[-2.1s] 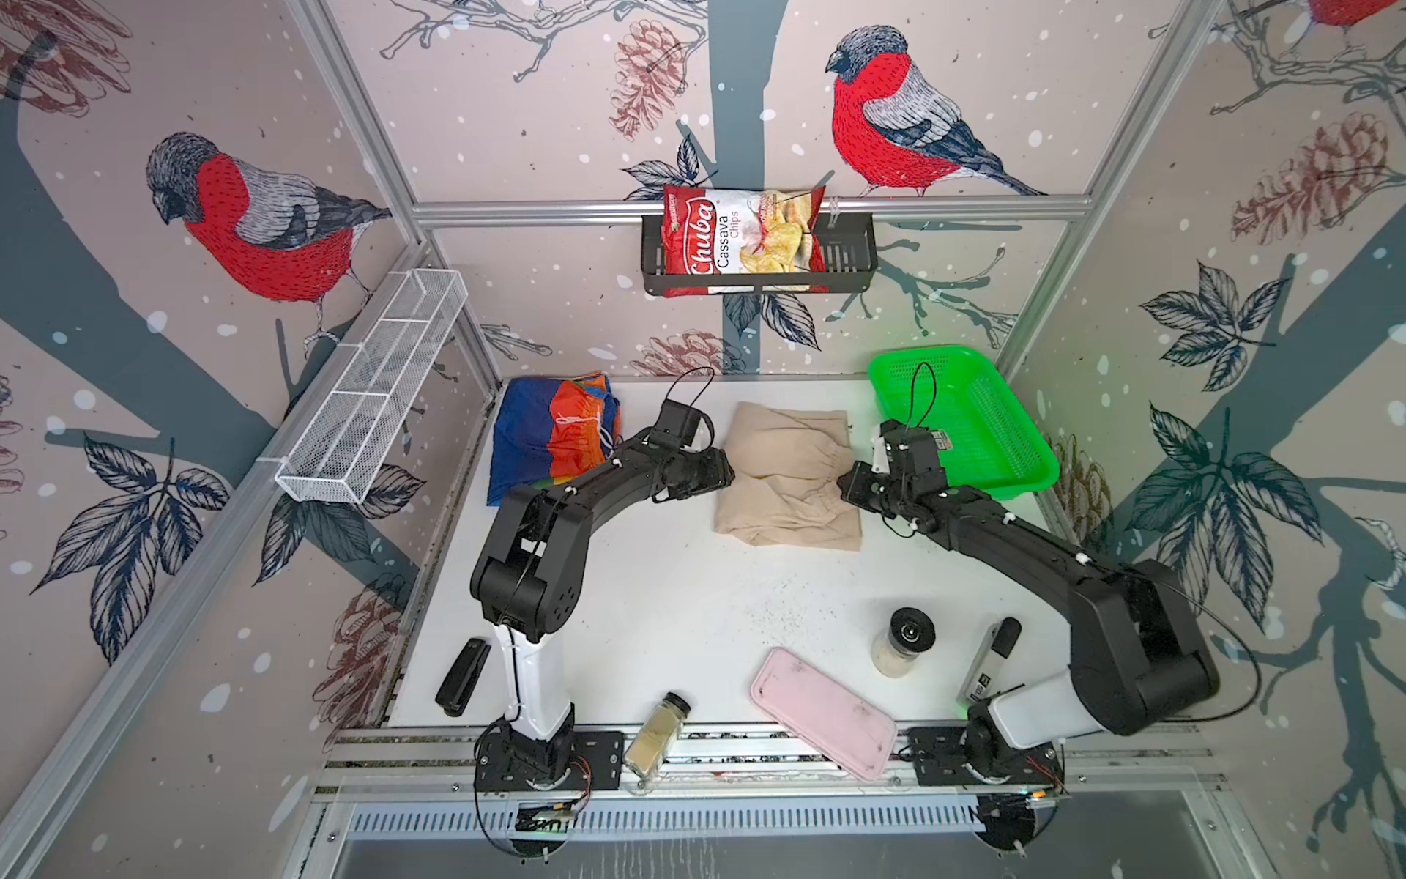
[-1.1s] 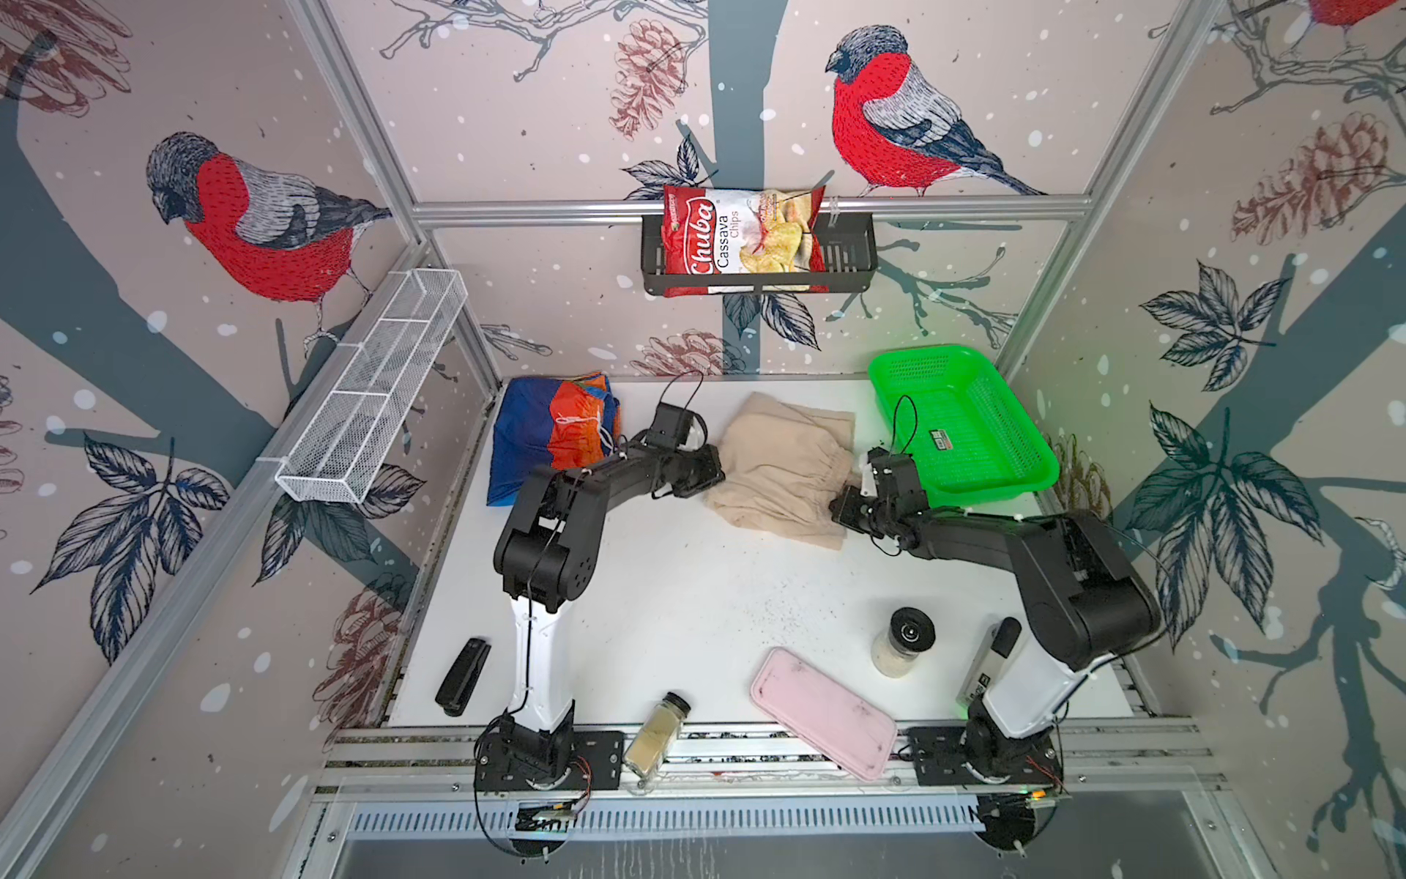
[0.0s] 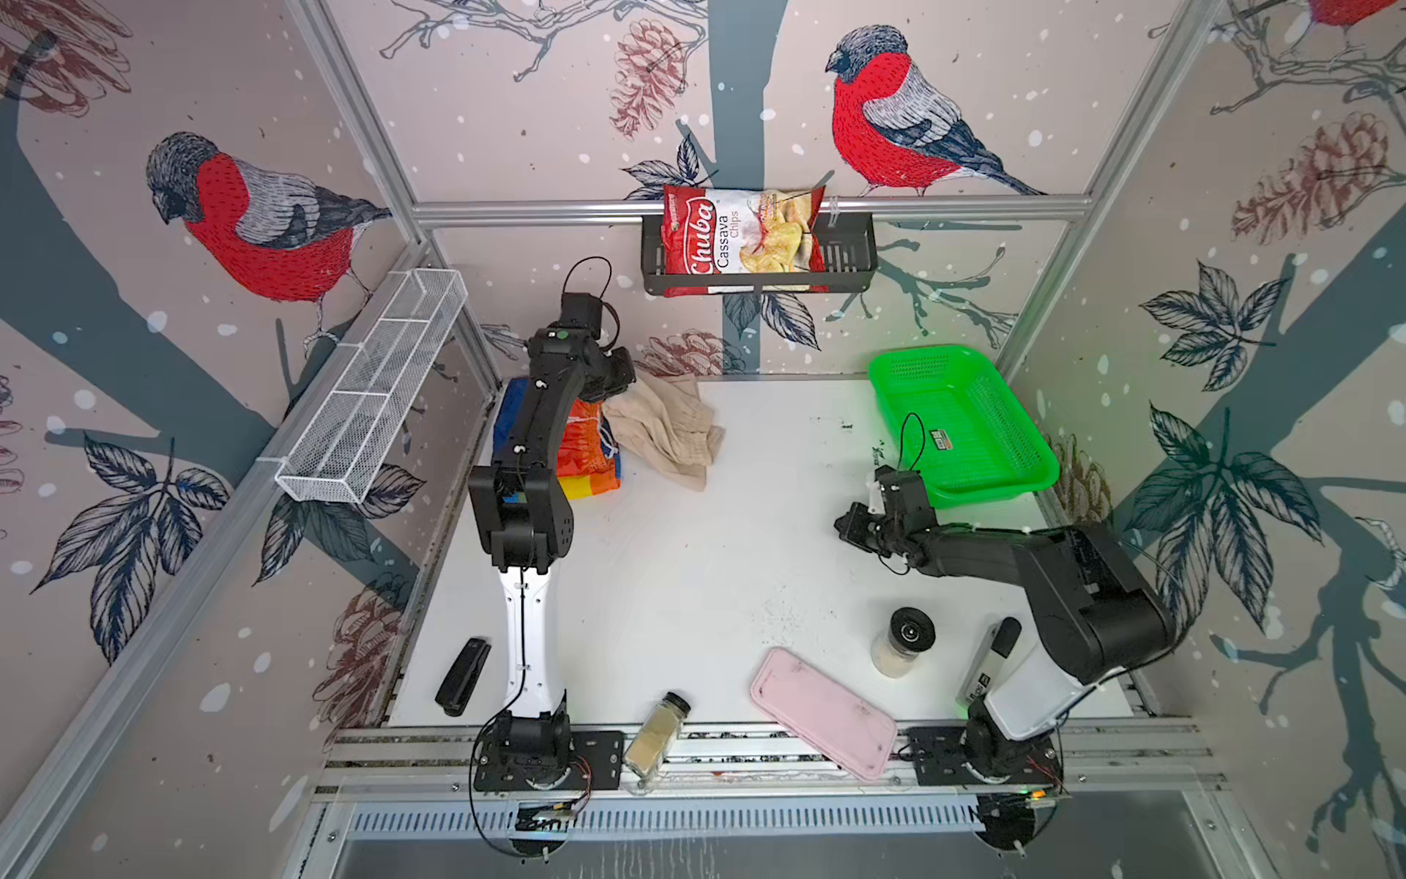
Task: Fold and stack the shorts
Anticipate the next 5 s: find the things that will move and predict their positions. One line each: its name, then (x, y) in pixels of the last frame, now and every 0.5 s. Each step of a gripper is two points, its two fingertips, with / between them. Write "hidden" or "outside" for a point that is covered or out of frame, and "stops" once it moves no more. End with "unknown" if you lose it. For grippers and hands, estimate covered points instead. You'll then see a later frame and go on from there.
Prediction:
beige shorts: (663, 426) (655, 424) (622, 418) (601, 424) (582, 433) (562, 444) (604, 435) (604, 435) (595, 459) (591, 470) (586, 478)
multicoloured shorts: (556, 437) (554, 439) (554, 442) (549, 445) (543, 450) (536, 461) (571, 468) (571, 468) (565, 490) (565, 503) (568, 511)
robot's left gripper: (624, 385)/(626, 384) (613, 382)/(614, 382) (586, 369)/(588, 368) (555, 370)/(557, 370) (515, 426)/(516, 426) (496, 481)/(498, 480) (572, 492)/(573, 491) (579, 477)/(580, 476) (559, 511)/(561, 510) (558, 533)/(559, 532) (551, 546)/(552, 545)
robot's right gripper: (836, 524)/(839, 525) (832, 521)/(836, 523) (831, 525)/(835, 526) (828, 522)/(832, 524) (828, 522)/(832, 524) (833, 525)/(836, 527) (831, 524)/(835, 526) (754, 479)/(764, 481) (693, 486)/(708, 488) (656, 493)/(669, 495) (682, 471)/(683, 471)

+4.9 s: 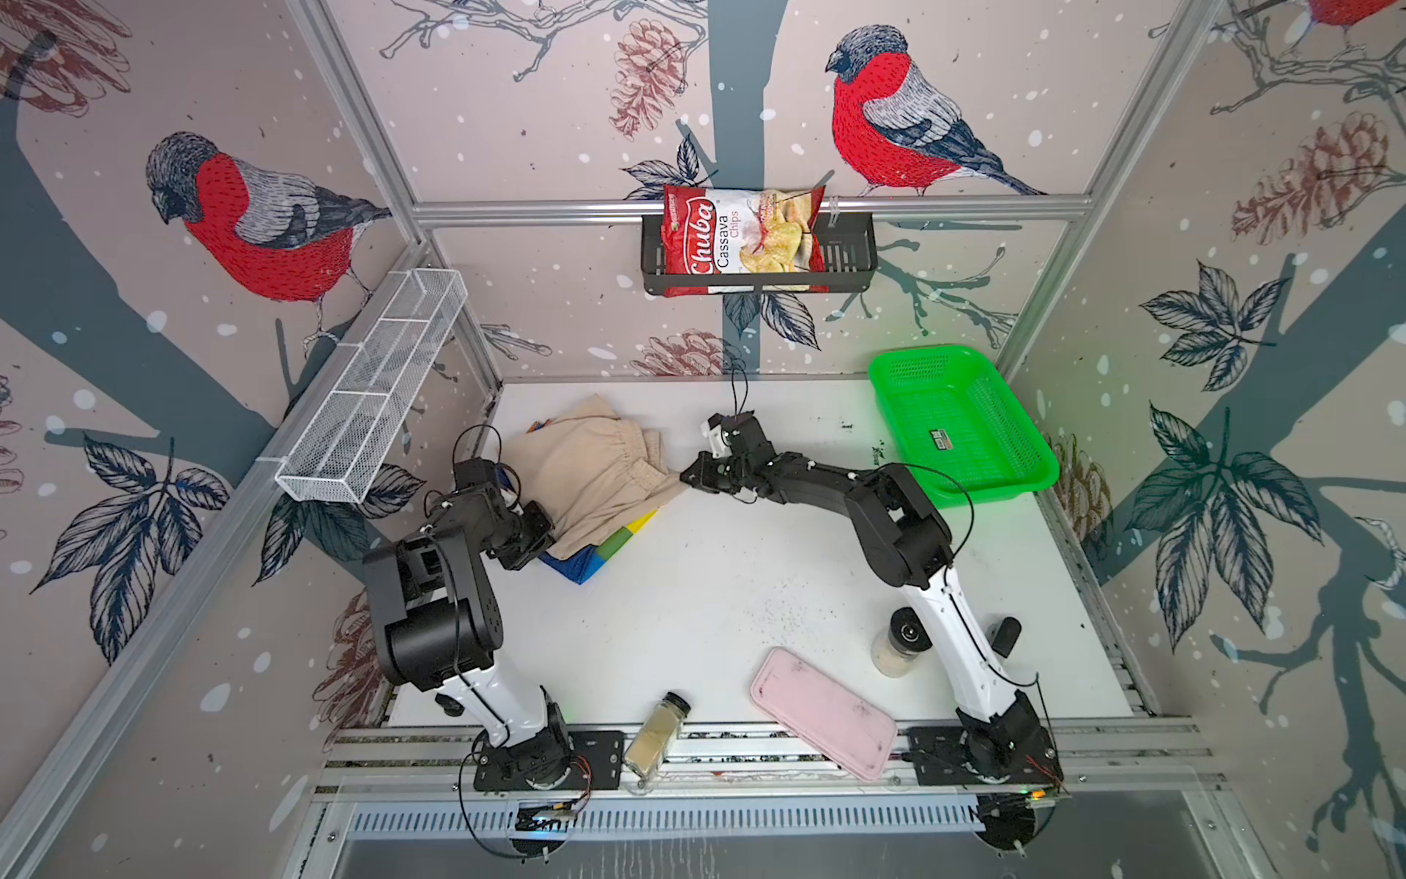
beige shorts: (587, 477) (584, 481) (584, 481) (584, 481) (584, 481) (593, 478) (599, 442) (604, 425) stops
multicoloured shorts: (569, 510) (562, 514) (562, 514) (562, 514) (562, 514) (561, 511) (565, 471) (572, 454) stops
robot's left gripper: (550, 545)/(551, 544) (546, 547)/(547, 546) (551, 549)/(558, 542) (557, 549)/(558, 547) (557, 551)/(558, 550) (560, 554)/(572, 544) (578, 498)/(579, 496) (590, 466)/(597, 458) (542, 447)/(578, 411) (477, 446)/(528, 414) (481, 488)/(533, 460)
robot's right gripper: (681, 476)/(682, 476) (666, 476)/(681, 478) (636, 450)/(660, 450) (654, 473)/(655, 473) (664, 486)/(666, 487) (692, 474)/(703, 476) (724, 466)/(736, 469) (738, 474)/(750, 477) (779, 444)/(822, 452) (965, 455)/(1020, 484) (954, 497)/(1016, 518)

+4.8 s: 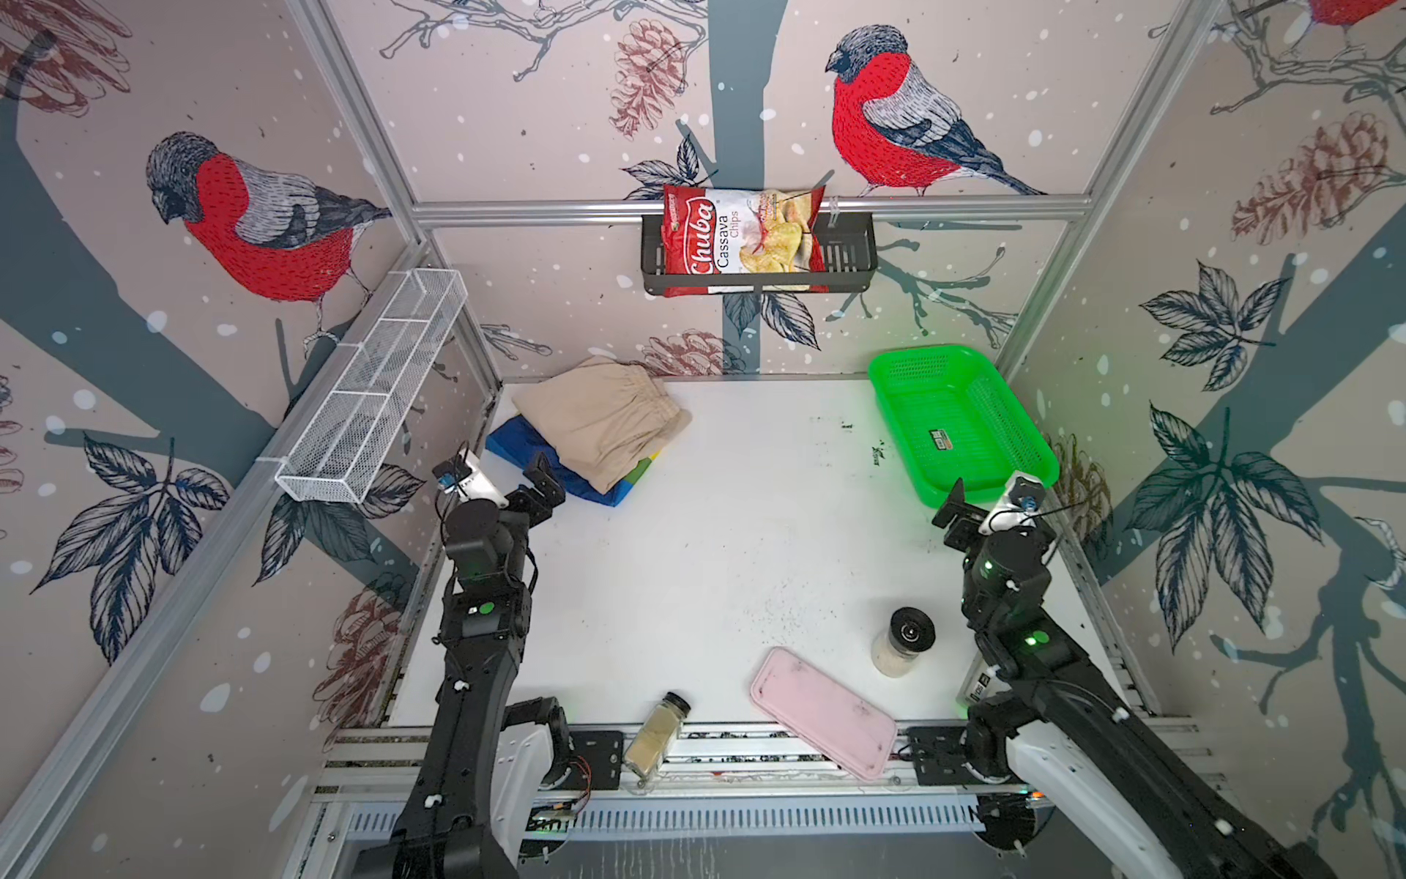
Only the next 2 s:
robot's left gripper: (490, 482)/(539, 454) (497, 524)/(547, 498) (505, 520)/(556, 498) (528, 495)/(582, 484) (537, 496)/(591, 488)
robot's right gripper: (961, 481)/(1025, 505) (948, 517)/(1005, 539) (958, 494)/(1012, 519) (941, 492)/(995, 507) (923, 487)/(976, 492)

